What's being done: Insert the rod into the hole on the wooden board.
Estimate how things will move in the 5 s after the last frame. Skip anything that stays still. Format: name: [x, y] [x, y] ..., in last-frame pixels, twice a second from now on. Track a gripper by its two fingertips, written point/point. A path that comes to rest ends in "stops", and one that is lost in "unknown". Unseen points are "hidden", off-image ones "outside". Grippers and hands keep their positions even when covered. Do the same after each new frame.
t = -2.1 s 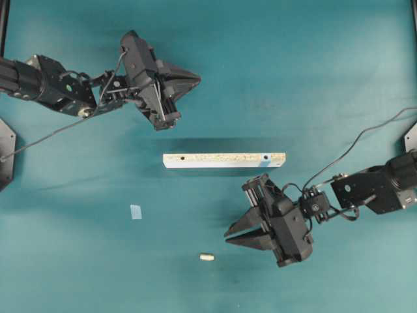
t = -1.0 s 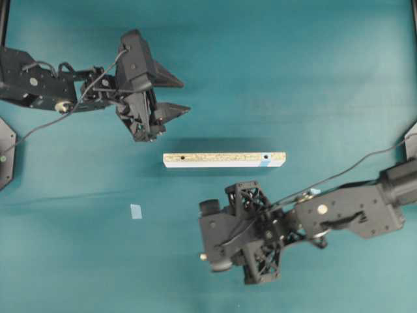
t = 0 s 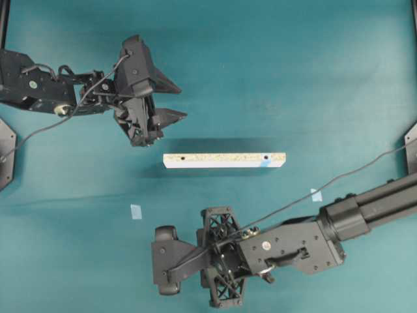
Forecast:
robot's left gripper: [176, 89]/[184, 119] [177, 94]/[184, 124] [177, 97]/[185, 126] [178, 98]/[185, 127] [176, 99]/[183, 128] [175, 99]/[182, 128] [174, 100]/[181, 129] [172, 101]/[180, 130] [174, 107]/[180, 136] [174, 110]/[180, 140] [174, 111]/[180, 141]
robot's right gripper: [196, 273]/[196, 248] [194, 273]/[195, 249] [193, 271]/[194, 247] [190, 265]/[191, 241] [190, 263]/[192, 246] [192, 261]/[193, 256] [191, 258]/[191, 253] [185, 257]/[185, 252] [176, 243]/[177, 238] [192, 216]/[192, 211] [228, 194]/[228, 189]

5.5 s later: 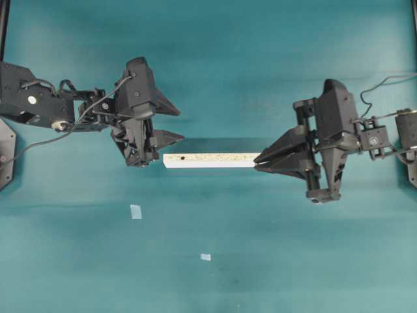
small wooden rod: [256, 164] [263, 152] [273, 139] [265, 141] [260, 142] stops
robot's left gripper: [175, 111]/[181, 141] [176, 111]/[182, 141] [176, 110]/[182, 140] [177, 110]/[183, 142] [182, 128]/[185, 166] [177, 133]/[179, 171] [176, 138]/[178, 175] [175, 140]/[177, 175] [175, 145]/[177, 170] [177, 147]/[178, 169] [177, 151]/[178, 166]
robot's right gripper: [258, 166]/[257, 162] [265, 155]/[265, 150] [276, 143]/[276, 138] [264, 145]/[264, 141] stops

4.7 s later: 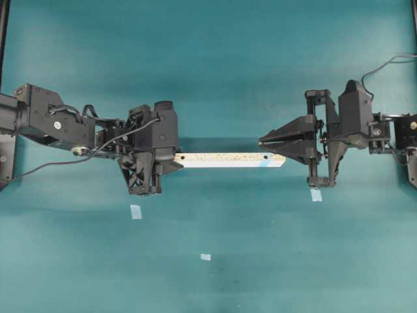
small wooden rod: [261, 143] [260, 146] [259, 151] [258, 155] [259, 155] [259, 155] [266, 154] stops
robot's right gripper: [263, 146]/[263, 142] [263, 150]/[262, 145] [259, 156]/[259, 152] [259, 157]/[259, 153] [260, 158]/[260, 154] [261, 158]/[260, 153] [267, 156]/[267, 151] [270, 157]/[270, 152] [270, 159]/[269, 154] [263, 154]/[263, 150] [265, 155]/[265, 151]

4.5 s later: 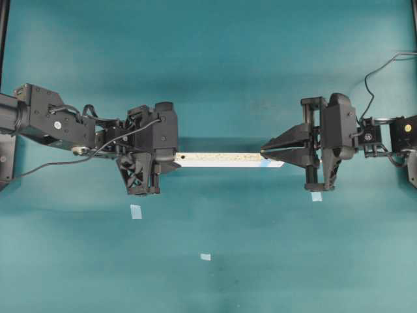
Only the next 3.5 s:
robot's right gripper: [263, 154]/[263, 150] [265, 155]/[265, 151] [266, 157]/[266, 152] [266, 157]/[265, 152] [265, 159]/[265, 155] [270, 160]/[270, 156] [269, 161]/[268, 157] [267, 163]/[267, 158]

